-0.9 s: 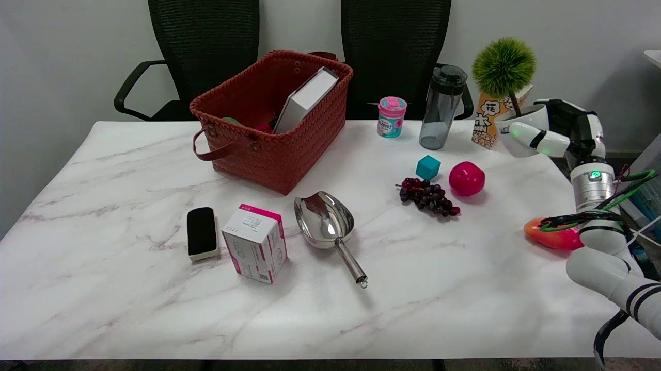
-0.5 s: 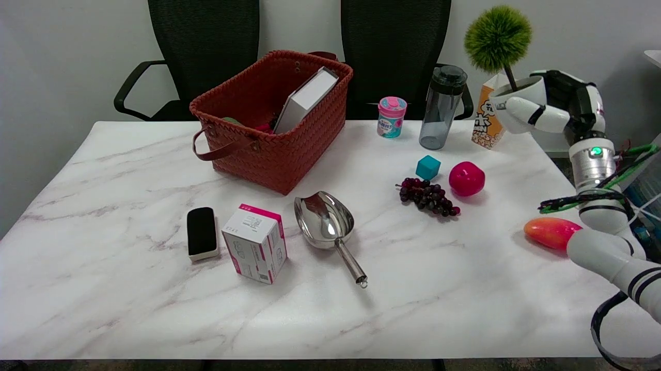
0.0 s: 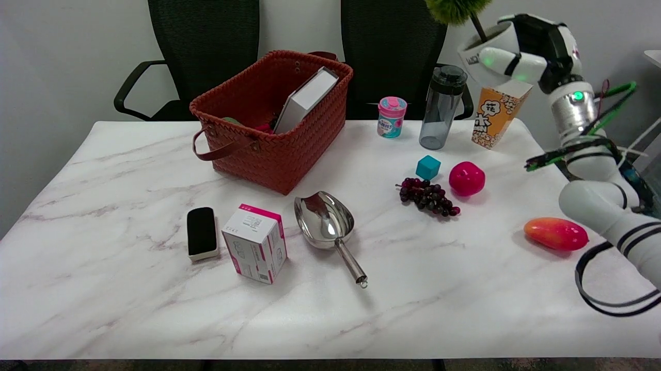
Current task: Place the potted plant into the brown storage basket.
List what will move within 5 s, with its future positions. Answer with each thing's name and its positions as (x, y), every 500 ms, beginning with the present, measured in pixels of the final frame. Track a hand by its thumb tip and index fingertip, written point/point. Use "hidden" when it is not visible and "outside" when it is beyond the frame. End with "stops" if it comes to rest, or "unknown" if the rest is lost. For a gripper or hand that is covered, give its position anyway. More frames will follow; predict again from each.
green potted plant in white pot: (477, 30) (414, 8) (338, 5) (263, 11) (222, 32) (208, 51) (209, 68) (210, 79) (213, 85) (211, 87) (205, 77)
white five-fingered robot hand: (480, 56)/(492, 29) (421, 23)/(432, 2) (345, 7)/(357, 1) (273, 6)/(288, 0) (239, 30)/(256, 18) (226, 47)/(244, 35) (225, 60)/(244, 48) (225, 67)/(245, 56) (227, 67)/(247, 57) (222, 63)/(244, 53) (213, 48)/(237, 40)

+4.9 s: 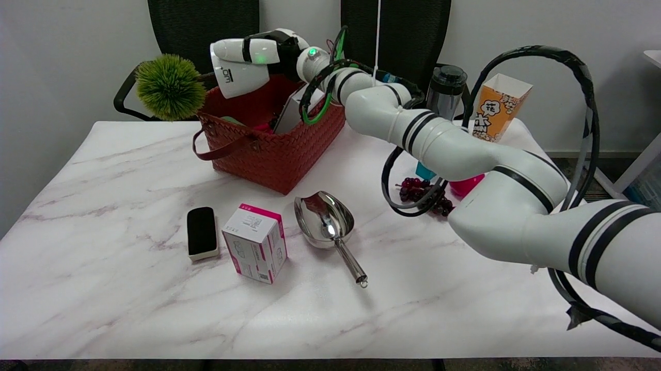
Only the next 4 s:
green potted plant in white pot: (205, 78) (205, 74) (225, 76) (231, 76) (238, 76) (256, 100) (277, 110) stops
white five-fingered robot hand: (214, 49)/(238, 41) (212, 41)/(237, 33) (231, 43)/(257, 36) (239, 46)/(264, 39) (246, 49)/(272, 41) (253, 53)/(268, 41) (258, 45)/(273, 30) (313, 52)/(323, 31) (368, 59)/(374, 33)

